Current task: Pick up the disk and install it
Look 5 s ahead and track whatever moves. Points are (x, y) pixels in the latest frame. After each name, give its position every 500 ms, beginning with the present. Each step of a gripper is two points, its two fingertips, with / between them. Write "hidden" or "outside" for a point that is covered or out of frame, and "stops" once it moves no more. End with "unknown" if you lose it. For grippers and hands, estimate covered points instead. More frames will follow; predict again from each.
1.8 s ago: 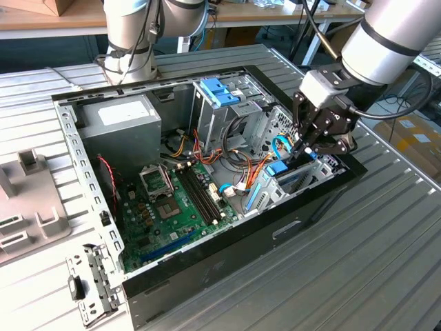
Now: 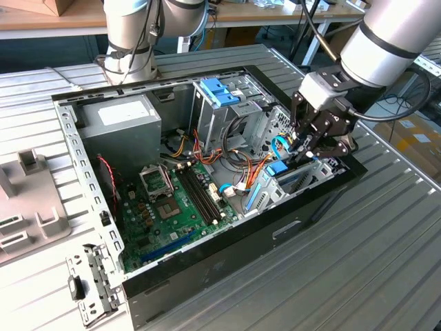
gripper: (296, 149)/(303, 157) (298, 145)/(305, 153) (300, 148)/(302, 150) (300, 151)/(300, 151) (299, 153)/(300, 153) (300, 153)/(300, 154) (302, 151)/(302, 151) (306, 148)/(306, 148) (310, 145)/(310, 145) (313, 142)/(314, 142) (315, 140)/(316, 141)

